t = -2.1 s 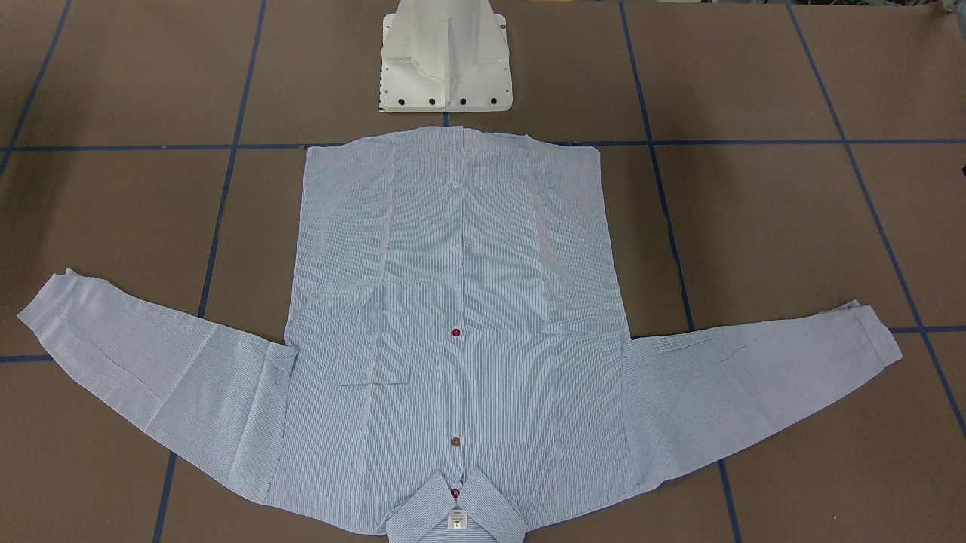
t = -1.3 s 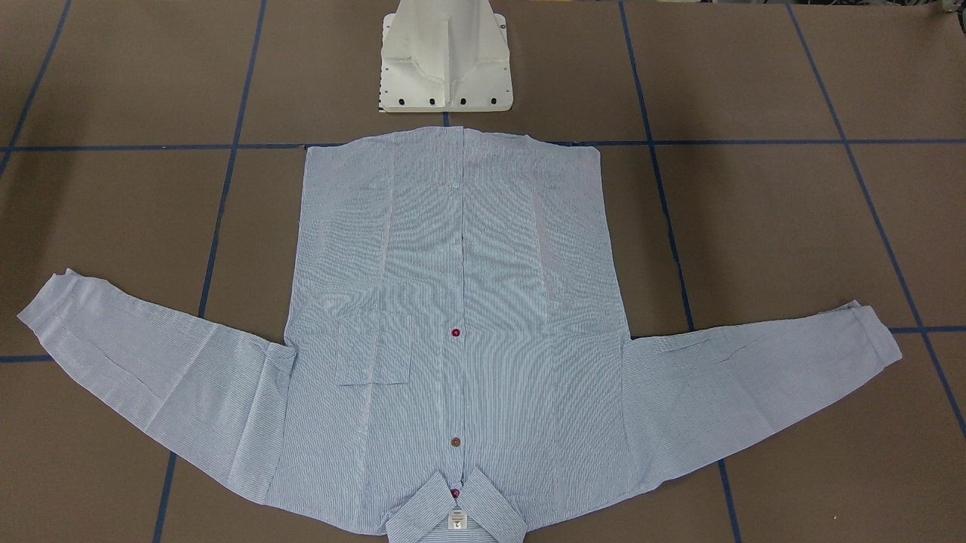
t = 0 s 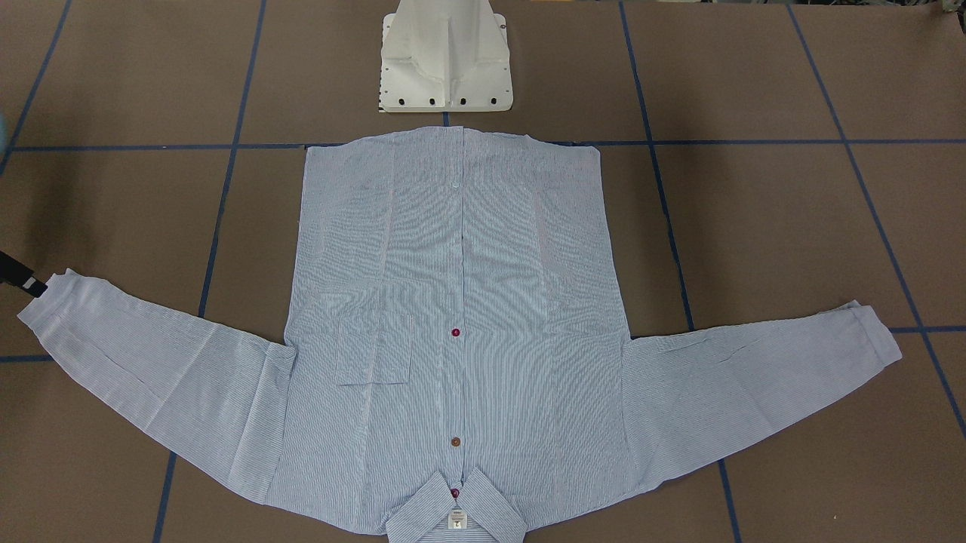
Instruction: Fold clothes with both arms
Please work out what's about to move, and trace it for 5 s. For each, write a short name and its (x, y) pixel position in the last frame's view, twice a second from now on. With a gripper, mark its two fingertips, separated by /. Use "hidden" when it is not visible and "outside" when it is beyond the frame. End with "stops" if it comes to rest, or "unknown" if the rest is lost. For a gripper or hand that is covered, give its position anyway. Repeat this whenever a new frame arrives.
light blue striped shirt: (459, 339) (459, 339) (460, 339) (462, 339) (463, 339) (477, 338) (494, 337) (507, 336) stops
robot's right gripper: (41, 292)/(7, 280) (72, 296)/(42, 280) (82, 290)/(53, 275) (78, 285)/(68, 279) (99, 280)/(97, 279) (242, 337)/(240, 336) (375, 377)/(373, 377) (467, 374)/(464, 373) (495, 367)/(492, 367) (513, 362)/(508, 361) (545, 355)/(508, 351)

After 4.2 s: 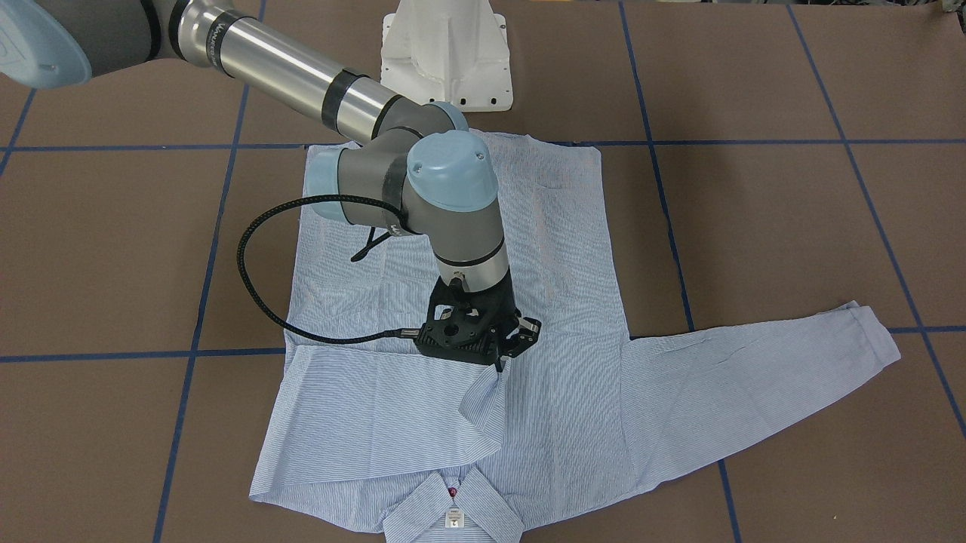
robot's left gripper: outside outside outside/(961, 197) outside/(909, 290) (923, 356)/(875, 350) (913, 341)/(876, 342) (902, 319)/(873, 322) (881, 315)/(855, 317) (872, 314)/(855, 315) (862, 314)/(861, 314) (839, 341)/(838, 341)
robot's right gripper: (502, 366)/(499, 366) (518, 361)/(508, 360) (559, 347)/(504, 339) (481, 299)/(421, 284) (350, 269)/(296, 253) (331, 270)/(277, 254) (325, 273)/(272, 256) (321, 276)/(268, 258) (320, 275)/(267, 257) (320, 275)/(267, 258) (289, 287)/(237, 266)

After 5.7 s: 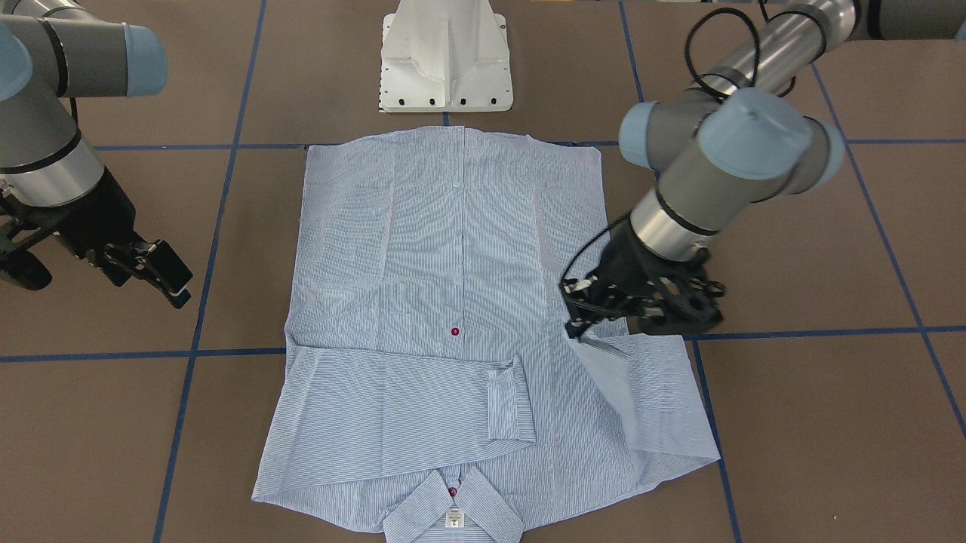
light blue striped shirt: (469, 333) (457, 332) stops
robot's left gripper: (572, 334)/(571, 334) (428, 296)/(428, 296) (387, 293)/(387, 293) (371, 285)/(370, 285) (352, 275)/(314, 274) (373, 253)/(318, 249) (488, 208)/(441, 195) (592, 171)/(546, 153) (605, 163)/(560, 144) stops
robot's right gripper: (182, 302)/(127, 283) (159, 298)/(104, 278) (158, 295)/(104, 275) (156, 293)/(101, 273) (155, 290)/(101, 270) (215, 262)/(163, 245) (303, 201)/(262, 182) (318, 162)/(288, 142) (320, 151)/(293, 130) (324, 150)/(300, 132) (325, 149)/(307, 137)

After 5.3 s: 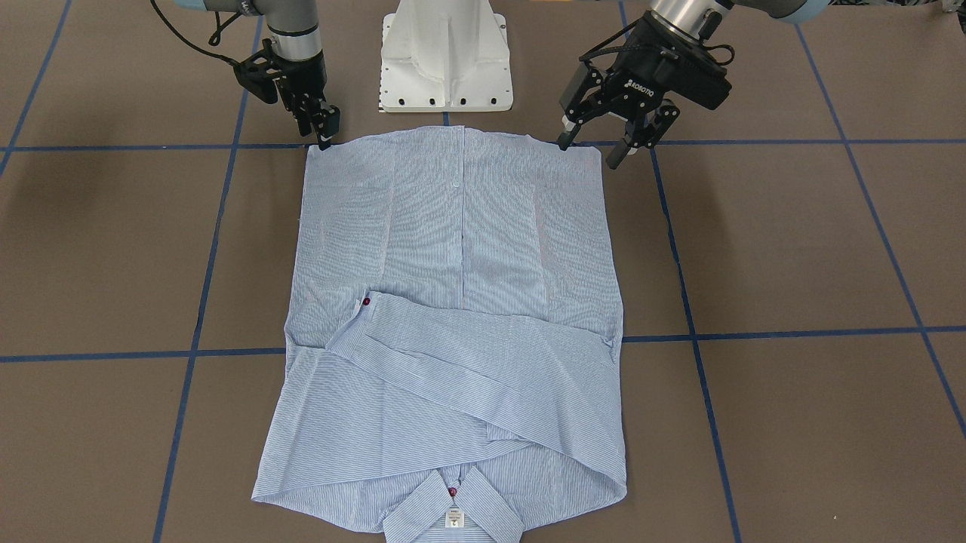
robot's left gripper: (608, 167)/(562, 149) (609, 168)/(563, 151) (609, 169)/(563, 151) (609, 169)/(564, 151) (610, 168)/(564, 150) (615, 170)/(570, 154) (650, 167)/(607, 161) (632, 152)/(590, 153) (616, 141)/(577, 146) (614, 146)/(578, 153) (612, 157)/(582, 165)

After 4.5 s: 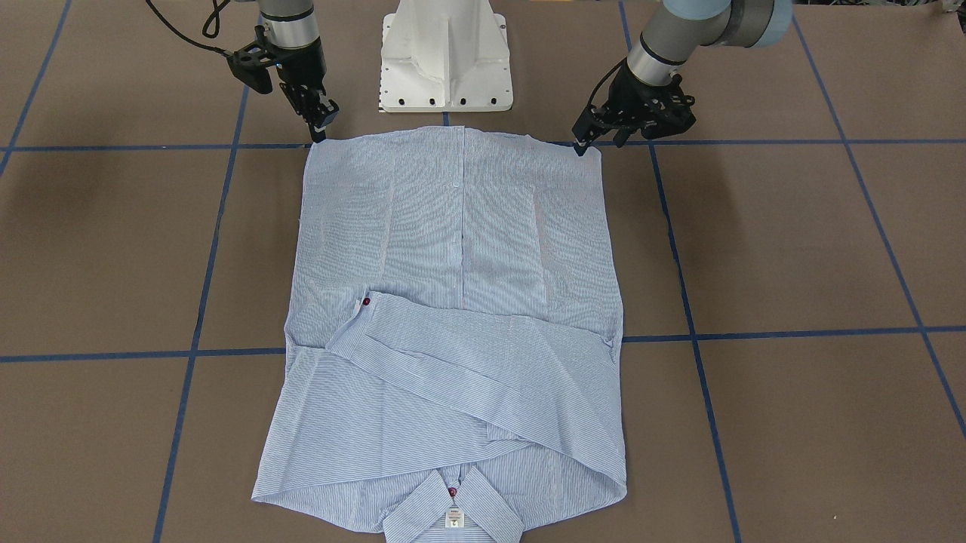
light blue striped shirt: (450, 330) (450, 330) (450, 330) (450, 330) (450, 330) (450, 330) (451, 327) (457, 314) (464, 300) (466, 309) (465, 329)
robot's left gripper: (614, 145)/(578, 153) (612, 157)/(582, 164) (603, 151)/(577, 158) (598, 149)/(577, 155) (600, 150)/(581, 155) (594, 152)/(588, 154) (595, 132)/(595, 132) (583, 90)/(583, 90) (577, 77)/(577, 77) (584, 86)/(583, 86) (598, 156)/(598, 156)
robot's right gripper: (320, 142)/(320, 142) (319, 143)/(319, 143) (319, 143)/(319, 143) (320, 141)/(320, 141) (320, 140)/(320, 140) (320, 140)/(320, 140) (319, 140)/(319, 140) (313, 128)/(313, 128) (313, 101)/(313, 101) (321, 94)/(321, 94) (325, 162)/(325, 162)

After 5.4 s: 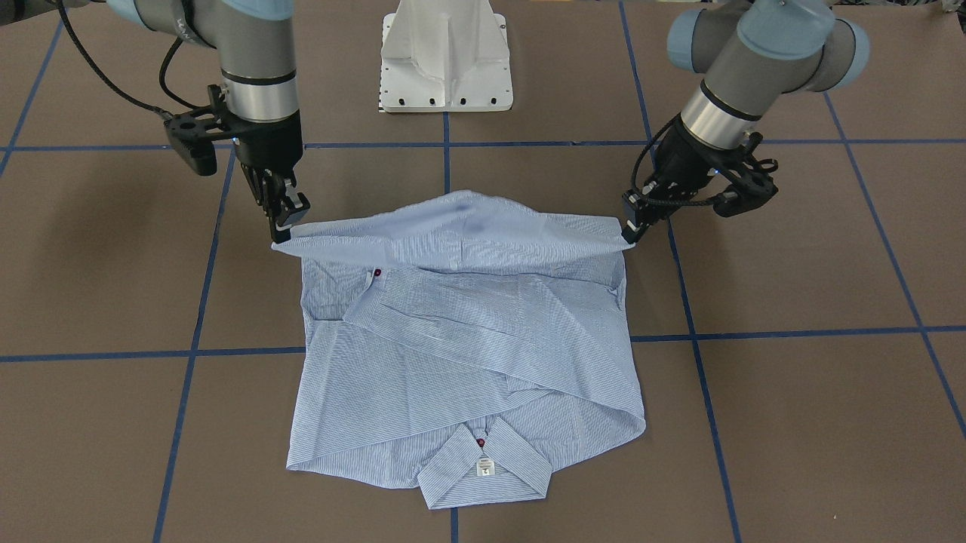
light blue striped shirt: (465, 347) (465, 362) (466, 373) stops
robot's left gripper: (627, 237)/(626, 238) (669, 318)/(668, 319) (669, 383)/(669, 383) (672, 421)/(672, 421) (673, 424)/(668, 427) (699, 427)/(681, 437) (715, 418)/(696, 426) (727, 415)/(708, 423) (728, 414)/(709, 422) stops
robot's right gripper: (283, 239)/(283, 239) (239, 333)/(239, 333) (261, 413)/(261, 413) (262, 450)/(262, 450) (272, 459)/(265, 445) (302, 407)/(288, 386) (303, 310)/(289, 294) (302, 300)/(288, 284) (303, 288)/(296, 279) (304, 277)/(304, 277) (301, 289)/(296, 281)

